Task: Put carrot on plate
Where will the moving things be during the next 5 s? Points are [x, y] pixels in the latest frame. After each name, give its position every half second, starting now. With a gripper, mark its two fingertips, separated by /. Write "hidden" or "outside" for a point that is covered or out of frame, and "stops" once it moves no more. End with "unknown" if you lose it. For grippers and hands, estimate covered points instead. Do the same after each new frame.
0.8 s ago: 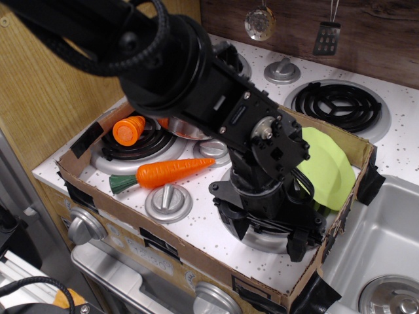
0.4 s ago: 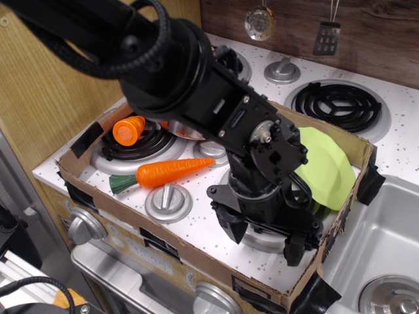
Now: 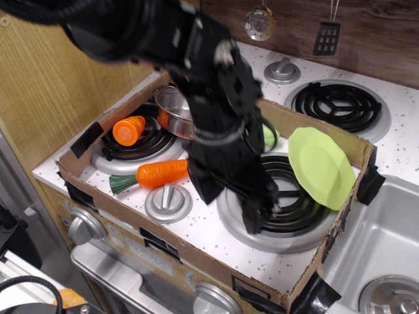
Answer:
orange toy carrot with green stem: [162, 173] [162, 173] [162, 173] [162, 173] [163, 173] [160, 173] [158, 174] [173, 149] [218, 128] [287, 137] [345, 149]
black robot gripper: [208, 203]/[253, 233] [168, 178]/[192, 207] [138, 164]/[149, 191] [124, 165]/[132, 192] [118, 166]/[127, 190] [121, 176]/[133, 199] [120, 186]/[132, 208] [130, 160]/[139, 180] [173, 137]/[180, 157] [241, 144]/[247, 164] [292, 145]/[299, 169]

